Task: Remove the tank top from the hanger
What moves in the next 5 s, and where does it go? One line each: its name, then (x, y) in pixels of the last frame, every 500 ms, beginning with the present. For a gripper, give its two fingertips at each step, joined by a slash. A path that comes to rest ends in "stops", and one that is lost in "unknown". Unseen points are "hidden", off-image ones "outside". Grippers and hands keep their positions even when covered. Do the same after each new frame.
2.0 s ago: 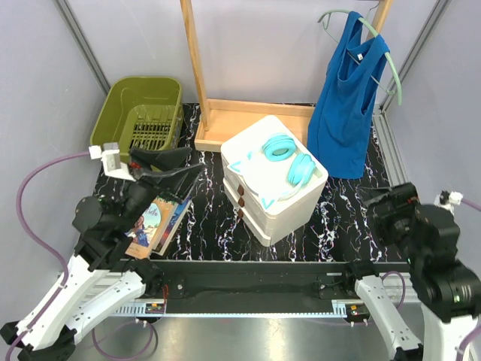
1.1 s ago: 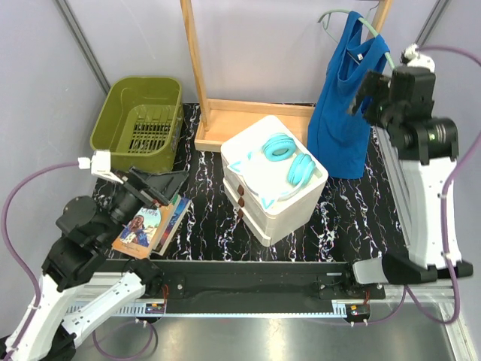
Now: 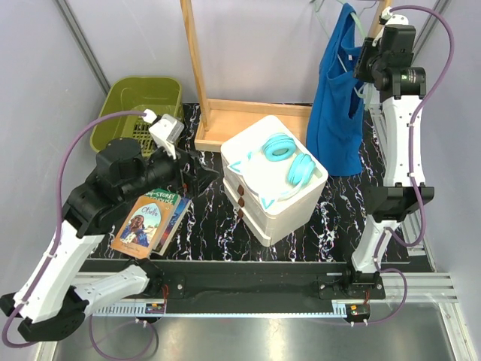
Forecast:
blue tank top: (337, 104) (337, 105) (350, 144) (357, 190) (355, 198) (358, 195) (362, 193) (366, 197) (368, 206) (351, 206) (339, 231)
pale green hanger: (351, 41) (358, 51) (381, 113) (386, 170) (378, 181) (381, 186) (386, 192) (401, 200) (424, 192) (403, 155) (370, 161)
robot's left gripper: (196, 158)/(220, 173) (216, 151)/(238, 164) (277, 149)/(297, 166) (346, 124)/(367, 140) (357, 134)/(378, 155) (375, 133)/(375, 133) (365, 98)/(365, 98) (356, 93)/(356, 93) (367, 111)/(367, 111) (343, 116)/(360, 120) (359, 105)/(374, 102)
robot's right gripper: (356, 69)/(365, 71) (358, 74)/(361, 75) (381, 144)/(385, 145) (371, 207)/(375, 208) (366, 211)/(370, 211) (367, 215)/(370, 215) (367, 239)/(370, 239) (383, 254)/(387, 254) (408, 236)/(412, 236) (389, 182)/(393, 183) (363, 186)/(366, 186)

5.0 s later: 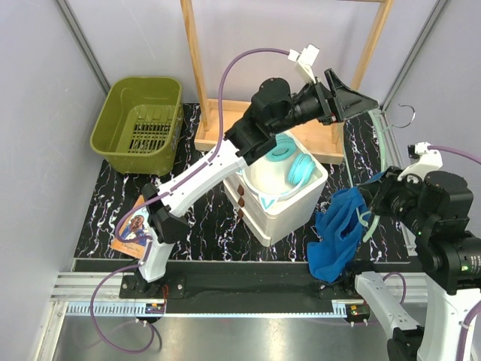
pale green hanger: (369, 161) (366, 156) (364, 163) (370, 136) (351, 113) (352, 117) (352, 120) (354, 102) (336, 53) (325, 33) (320, 47)
robot's left gripper: (361, 106)/(376, 102) (369, 123)/(382, 118) (376, 129)/(383, 126) (385, 112)/(385, 112) (362, 88)/(362, 87) (360, 86)/(360, 86) (360, 95)/(363, 89) (276, 96)/(292, 91) (212, 123)/(236, 126) (197, 115)/(224, 128) (202, 106)/(230, 118)
robot's right gripper: (361, 187)/(365, 187) (360, 185)/(364, 185) (358, 194)/(362, 194) (353, 189)/(374, 192) (354, 196)/(384, 203) (359, 190)/(384, 193) (360, 192)/(362, 192) (353, 157)/(355, 157) (336, 101)/(338, 101) (323, 82)/(324, 82) (315, 91)/(330, 99)

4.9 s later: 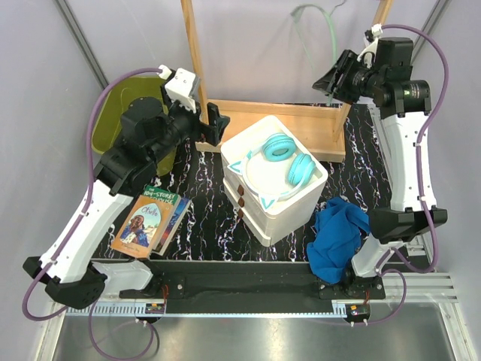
blue tank top: (337, 239) (337, 239) (337, 239) (336, 243) (334, 212) (367, 179) (378, 177) (373, 201) (341, 173) (234, 88) (145, 91)
robot's left gripper: (201, 105)/(229, 118) (210, 110)/(236, 120) (213, 122)/(238, 130) (208, 131)/(232, 136) (203, 137)/(225, 137) (255, 141)/(274, 152) (353, 164)/(371, 203) (368, 186)/(376, 205) (369, 182)/(371, 185) (243, 71)/(247, 73) (119, 64)/(123, 62)
robot's right gripper: (316, 87)/(327, 93) (340, 142)/(365, 158) (329, 194)/(348, 215) (324, 217)/(339, 236) (339, 192)/(339, 193) (381, 145)/(381, 145) (375, 168)/(376, 168) (371, 187)/(372, 188) (368, 189)/(376, 199) (377, 181)/(388, 187) (353, 149)/(367, 162)

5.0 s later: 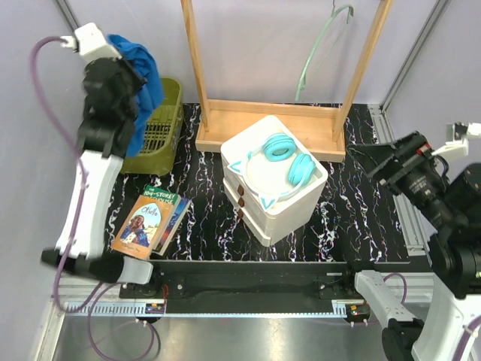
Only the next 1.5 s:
blue tank top: (137, 92) (155, 98) (154, 116) (153, 128)
robot's left gripper: (124, 64)/(128, 62) (132, 76)/(134, 74) (120, 91)/(140, 71) (157, 140)/(181, 127)
robot's right gripper: (349, 146)/(365, 159) (342, 135)/(360, 150) (336, 134)/(353, 149) (336, 152)/(355, 170)

